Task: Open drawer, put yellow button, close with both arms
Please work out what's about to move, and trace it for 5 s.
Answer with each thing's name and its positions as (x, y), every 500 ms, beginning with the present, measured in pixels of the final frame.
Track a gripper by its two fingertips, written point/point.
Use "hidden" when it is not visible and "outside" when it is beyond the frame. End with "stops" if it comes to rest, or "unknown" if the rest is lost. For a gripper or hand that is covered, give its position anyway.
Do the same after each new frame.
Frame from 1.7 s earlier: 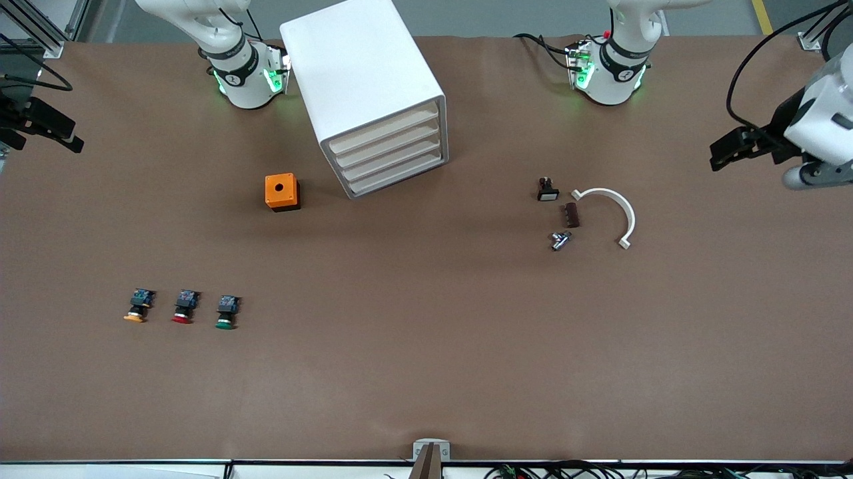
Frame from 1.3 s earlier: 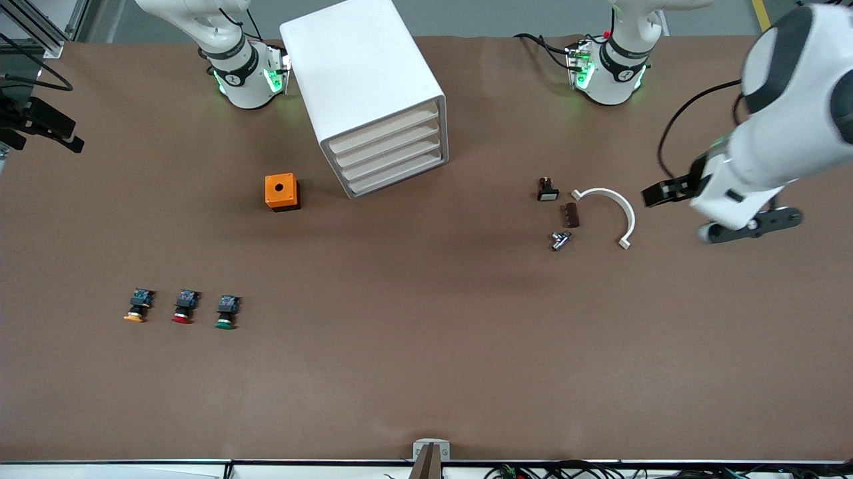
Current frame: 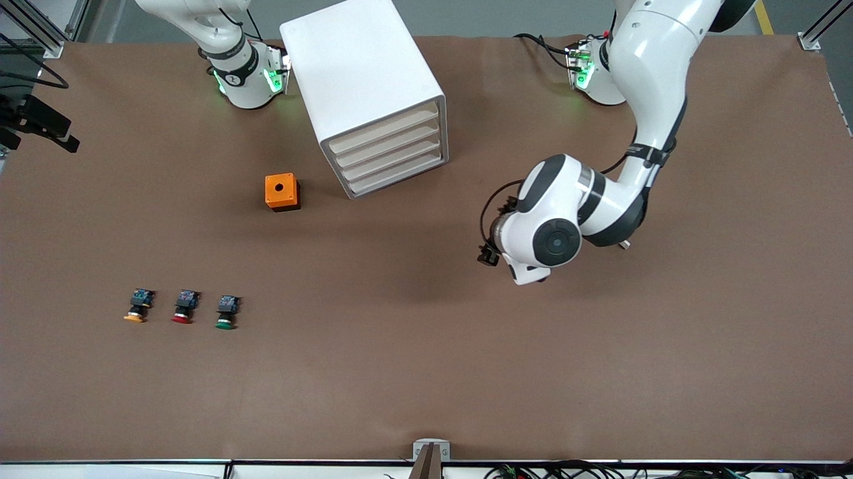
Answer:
yellow push button: (139, 305) (139, 305) (139, 305) (139, 305) (139, 305) (139, 305) (139, 305) (139, 305) (143, 293) (153, 268) (197, 235)
white cabinet drawer: (367, 93) (367, 93) (367, 93) (367, 93) (367, 94) (369, 98) (376, 114) (386, 137) (392, 149) stops
robot's left gripper: (484, 247)/(502, 213) (446, 221)/(449, 187) (419, 196)/(413, 168) (404, 155)/(400, 135) (392, 139)/(388, 121) (388, 128)/(387, 123) (408, 165)/(406, 161) (424, 200)/(421, 184) (444, 228)/(441, 196) (493, 261)/(493, 225) (524, 274)/(523, 235)
robot's right gripper: (21, 145)/(75, 148) (23, 155)/(77, 158) (71, 231)/(118, 235) (75, 279)/(118, 285) (87, 293)/(125, 299) (108, 298)/(143, 302) (116, 302)/(151, 305) (123, 300)/(153, 303) (132, 301)/(146, 302) (145, 273)/(160, 278) (189, 212)/(204, 222)

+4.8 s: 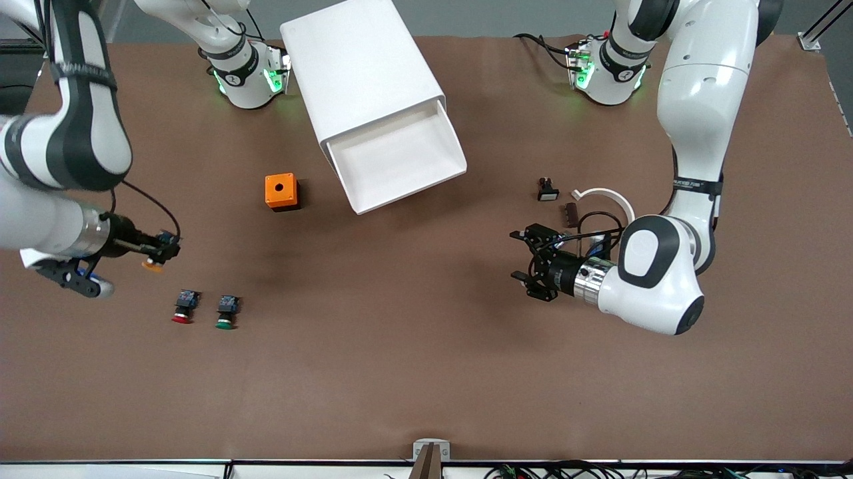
yellow push button: (159, 254) (244, 211) (329, 169) (373, 153) (383, 159) (388, 165) (387, 169) (386, 169) (384, 167) (383, 164) (373, 140)
white cabinet drawer: (392, 149) (392, 149) (392, 149) (392, 149) (392, 149) (392, 149) (392, 149) (391, 148) (390, 145) (388, 143) (379, 120)
robot's left gripper: (513, 272)/(512, 235) (538, 277)/(539, 236) (550, 276)/(555, 233) (544, 272)/(557, 230) (550, 270)/(574, 235) (536, 269)/(569, 244) (502, 264)/(538, 246) (464, 246)/(502, 232) (428, 220)/(466, 207) (401, 199)/(439, 189) (379, 176)/(416, 165)
robot's right gripper: (161, 243)/(176, 250) (246, 183)/(260, 195) (356, 142)/(367, 156) (387, 145)/(397, 159) (396, 152)/(405, 166) (394, 153)/(402, 167) (390, 145)/(408, 173) (361, 156)/(387, 187) (261, 186)/(298, 210) (148, 205)/(193, 217) (76, 207)/(125, 212)

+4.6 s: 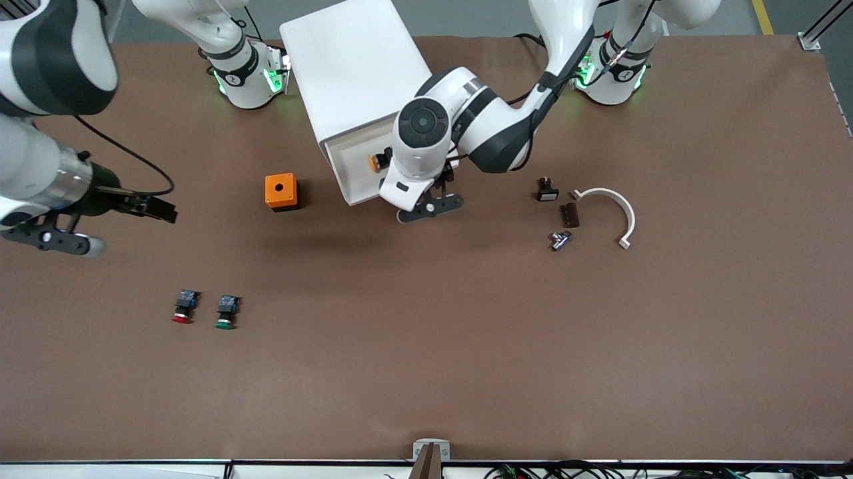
yellow push button: (381, 160) (371, 133) hidden hidden hidden hidden hidden hidden hidden hidden hidden
white cabinet drawer: (386, 138) (376, 113) (367, 94) stops
robot's left gripper: (395, 194)/(432, 184) (376, 171)/(412, 159) (369, 155)/(404, 142) (381, 168)/(415, 152) (455, 232)/(490, 208) (580, 250)/(619, 224) (667, 235)/(707, 207) (723, 207)/(769, 185) (748, 161)/(803, 150) (749, 143)/(808, 136) (736, 142)/(795, 137)
robot's right gripper: (124, 208)/(170, 217) (67, 206)/(117, 211) (55, 206)/(105, 209) (25, 202)/(80, 205) (17, 165)/(73, 168) (19, 155)/(75, 156) (20, 150)/(76, 151) (24, 146)/(79, 146) (25, 146)/(79, 147) (23, 148)/(78, 148) (17, 148)/(72, 149)

